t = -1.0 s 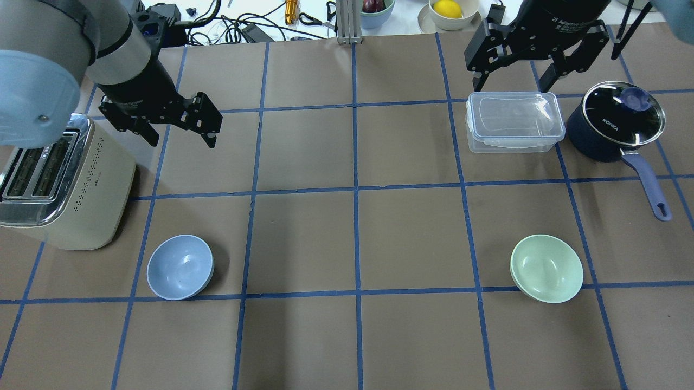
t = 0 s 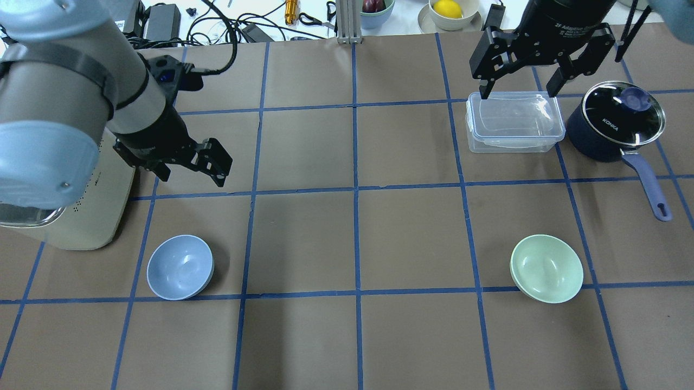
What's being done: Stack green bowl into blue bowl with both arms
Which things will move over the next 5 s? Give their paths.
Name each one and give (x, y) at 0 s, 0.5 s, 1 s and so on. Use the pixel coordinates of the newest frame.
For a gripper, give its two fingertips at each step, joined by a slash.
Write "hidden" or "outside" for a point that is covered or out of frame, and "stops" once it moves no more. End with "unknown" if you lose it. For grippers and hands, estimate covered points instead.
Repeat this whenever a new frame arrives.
blue bowl: (180, 266) (180, 266) (180, 266) (175, 259) (230, 216) (288, 218) (334, 219) (351, 209) stops
green bowl: (547, 268) (547, 268) (547, 268) (547, 268) (547, 268) (547, 268) (547, 265) (549, 256) (537, 212) (455, 177) (374, 178)
robot's left gripper: (170, 179)/(221, 184) (198, 243)/(241, 247) (202, 275)/(235, 276) (206, 262)/(211, 262) (261, 210)/(263, 210) (338, 213)/(341, 212) (362, 212)/(364, 212) (361, 187)/(372, 184) (276, 157)/(319, 153) (154, 126)/(209, 127) (122, 96)/(180, 97)
robot's right gripper: (484, 95)/(546, 93) (494, 106)/(554, 102) (556, 136)/(609, 130) (575, 184)/(622, 178) (562, 218)/(606, 211) (551, 258)/(593, 253) (564, 263)/(583, 260) (575, 255)/(578, 255) (570, 214)/(572, 214) (486, 184)/(488, 185) (401, 184)/(403, 184)

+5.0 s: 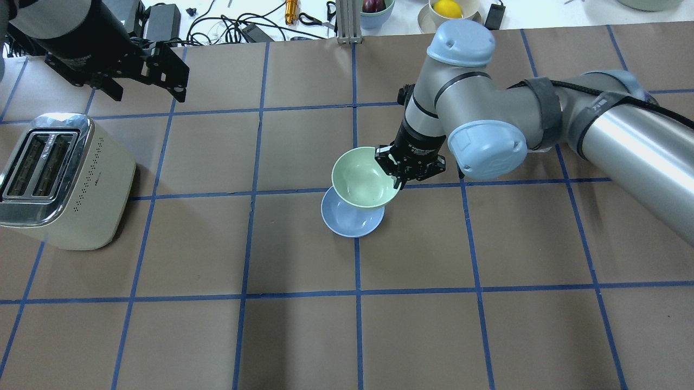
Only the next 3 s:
green bowl: (367, 178) (352, 188) (351, 198) (352, 205) stops
robot's left gripper: (123, 96)/(181, 97) (131, 97)/(187, 96) (133, 98)/(189, 98) (136, 101)/(192, 100) (143, 107)/(199, 106) (151, 109)/(207, 107) (151, 107)/(207, 105)
robot's right gripper: (398, 185)/(400, 186) (384, 195)/(386, 196) (381, 201)/(383, 201) (372, 197)/(393, 200) (379, 153)/(426, 158) (393, 114)/(450, 116) (465, 114)/(522, 111)

